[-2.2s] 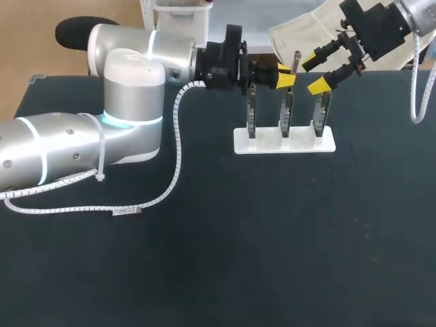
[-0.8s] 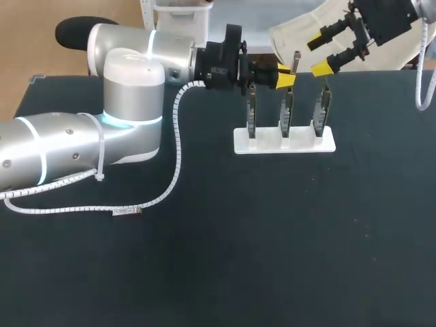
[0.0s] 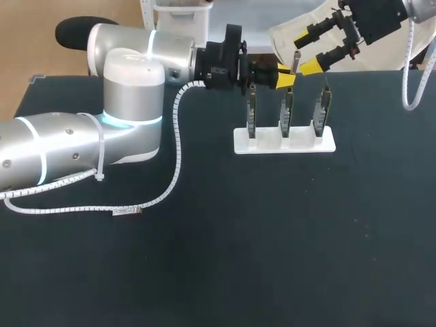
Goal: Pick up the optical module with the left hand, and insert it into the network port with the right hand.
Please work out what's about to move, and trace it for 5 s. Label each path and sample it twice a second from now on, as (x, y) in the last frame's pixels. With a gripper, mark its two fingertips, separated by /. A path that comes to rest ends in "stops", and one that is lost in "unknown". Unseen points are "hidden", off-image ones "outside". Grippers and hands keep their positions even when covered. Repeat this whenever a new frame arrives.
robot's left gripper: (293, 75)/(293, 79) (293, 75)/(293, 79) (293, 75)/(293, 79) (293, 75)/(293, 79) (293, 76)/(294, 80) (292, 74)/(293, 81) (292, 66)/(294, 89) (287, 53)/(290, 80) (281, 58)/(285, 84) (280, 63)/(284, 88) (279, 68)/(283, 94)
robot's right gripper: (301, 69)/(295, 46) (300, 70)/(293, 47) (297, 70)/(290, 47) (296, 70)/(290, 50) (293, 61)/(292, 57) stops

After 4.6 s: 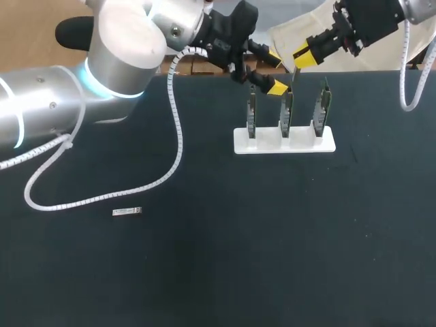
silver optical module: (296, 68) (295, 69) (295, 69) (295, 69) (294, 70) (292, 72) (291, 75) (290, 76) stops
robot's right gripper: (296, 63)/(295, 59) (294, 62)/(292, 59) (293, 62)/(292, 58) (292, 62)/(291, 58) (293, 64)/(292, 60) (292, 66)/(291, 62) (290, 69)/(289, 65) (289, 72)/(288, 68) stops

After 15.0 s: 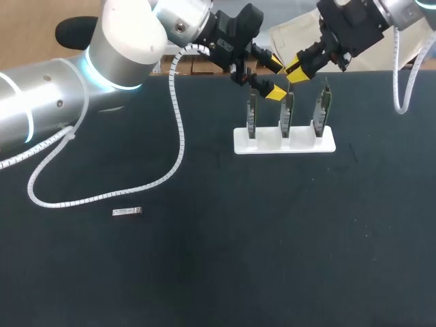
silver optical module: (289, 82) (289, 83) (289, 84) (289, 84) (289, 84) (289, 84) (289, 84) (289, 84) (289, 85) (290, 89) (290, 93)
robot's right gripper: (289, 78)/(288, 74) (290, 78)/(288, 74) (290, 80)/(288, 74) (294, 87)/(288, 62) (299, 82)/(294, 57) (301, 76)/(297, 56) (295, 62)/(295, 60) (290, 63)/(290, 62) (288, 66)/(288, 66) (288, 71)/(288, 70) (288, 77)/(288, 77)

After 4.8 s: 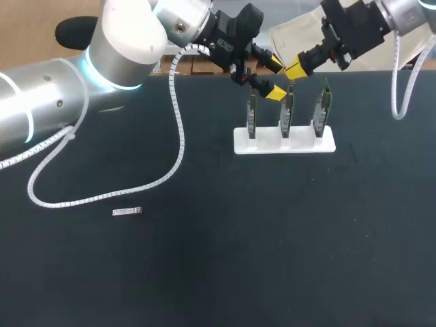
robot's right gripper: (288, 74)/(288, 74) (288, 80)/(288, 80) (288, 82)/(288, 82) (288, 84)/(288, 84) (288, 85)/(288, 85) (288, 86)/(288, 86) (289, 74)/(289, 74) (323, 55)/(323, 55) (350, 66)/(350, 65) (352, 74)/(352, 74) (350, 79)/(349, 79)

